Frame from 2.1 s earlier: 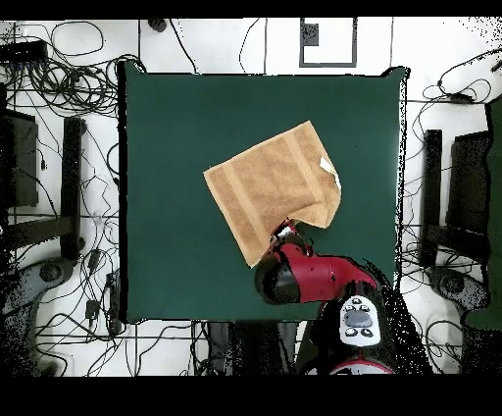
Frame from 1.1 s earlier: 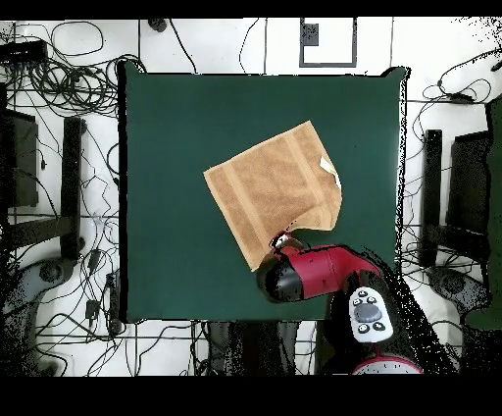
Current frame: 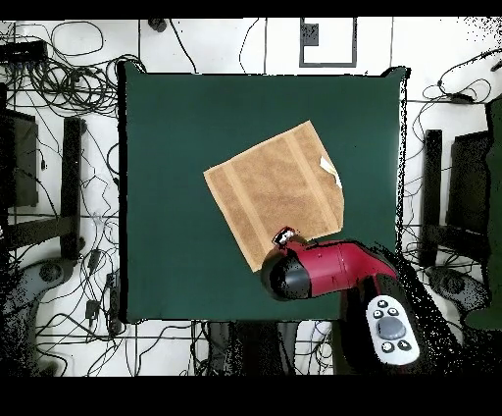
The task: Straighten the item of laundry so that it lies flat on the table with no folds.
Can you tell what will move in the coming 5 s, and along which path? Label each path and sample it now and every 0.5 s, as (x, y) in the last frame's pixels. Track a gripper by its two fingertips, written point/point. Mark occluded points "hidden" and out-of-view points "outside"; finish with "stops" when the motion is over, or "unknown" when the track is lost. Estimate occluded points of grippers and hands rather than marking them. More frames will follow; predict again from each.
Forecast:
gripper: (291, 231)/(302, 241) (295, 231)/(307, 242) (293, 229)/(304, 240) (281, 224)/(292, 234) (272, 218)/(280, 225) (269, 216)/(269, 216) (262, 209)/(262, 209) (255, 210)/(255, 210) stops

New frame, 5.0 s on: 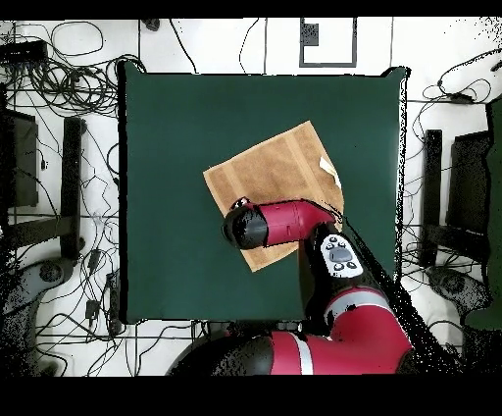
tan towel with white label: (275, 194) (274, 195) (270, 200) (264, 207) (255, 214) (251, 218) stops
gripper: (253, 210)/(253, 210) (252, 212)/(252, 212) (247, 217)/(247, 217) (242, 224)/(242, 224) (230, 232)/(230, 232) (209, 243)/(209, 243) (196, 251)/(196, 251) (205, 247)/(205, 247) (205, 244)/(205, 244) (205, 234)/(205, 234) (204, 224)/(204, 224)

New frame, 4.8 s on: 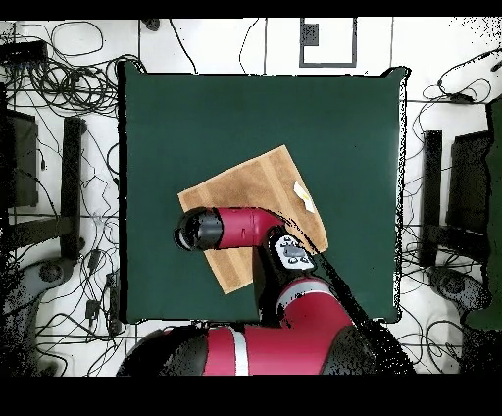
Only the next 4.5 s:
tan towel with white label: (251, 218) (251, 218) (251, 218) (251, 218) (251, 218) (251, 218) (245, 218) (236, 218) stops
gripper: (204, 224)/(204, 224) (204, 224)/(204, 224) (204, 223)/(204, 223) (204, 224)/(204, 224) (204, 224)/(204, 224) (202, 223)/(202, 223) (200, 222)/(200, 222) (186, 214)/(186, 214) stops

